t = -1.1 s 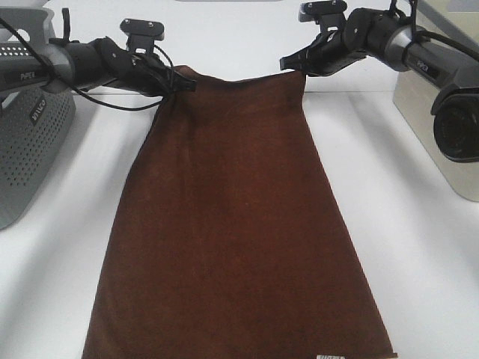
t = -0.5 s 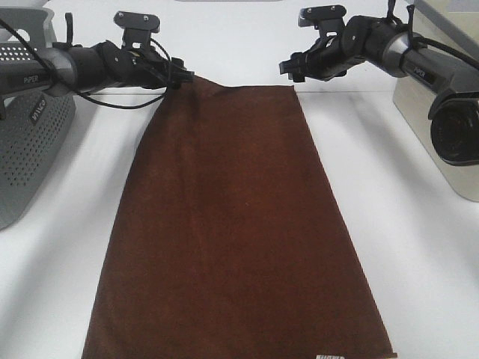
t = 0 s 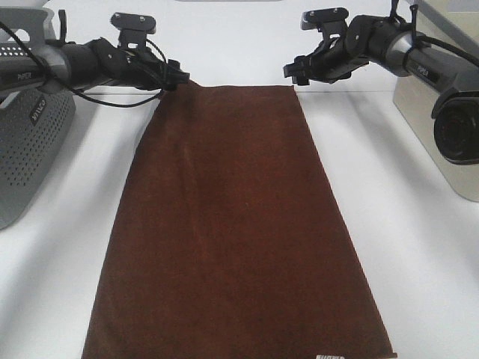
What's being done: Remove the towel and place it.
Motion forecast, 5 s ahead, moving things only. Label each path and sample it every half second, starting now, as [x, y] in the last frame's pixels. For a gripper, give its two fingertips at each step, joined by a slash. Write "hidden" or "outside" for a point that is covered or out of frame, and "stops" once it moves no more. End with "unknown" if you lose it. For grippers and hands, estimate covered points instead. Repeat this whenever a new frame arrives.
left gripper: [189, 78]/[180, 67] [178, 71]/[168, 60] [180, 91]/[170, 80] [185, 102]/[177, 93] [175, 104]/[171, 93] [174, 82]/[168, 70] [176, 86]/[169, 73] [177, 92]/[171, 79] [178, 92]/[171, 79] [178, 88]/[170, 76] [179, 77]/[169, 65]
right gripper: [284, 73]/[298, 84] [296, 71]/[308, 84] [297, 71]/[308, 84] [297, 73]/[308, 85] [297, 73]/[308, 86] [298, 74]/[309, 86] [290, 82]/[302, 92] [281, 91]/[295, 98] [285, 99]/[298, 104] [290, 101]/[303, 106] [294, 84]/[308, 91]

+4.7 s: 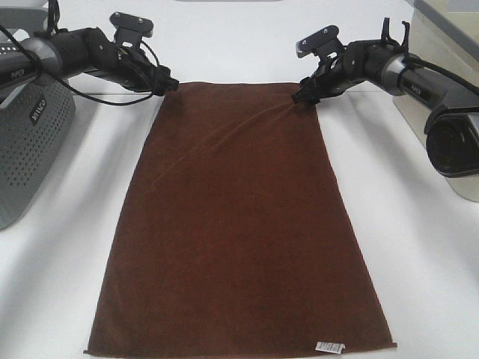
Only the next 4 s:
left gripper: [178, 85]/[170, 73] [175, 63]/[167, 50] [168, 42]/[164, 27] outside outside outside outside outside outside
right gripper: [293, 99]/[305, 105] [299, 64]/[323, 67] [308, 36]/[349, 31] outside outside outside outside outside outside

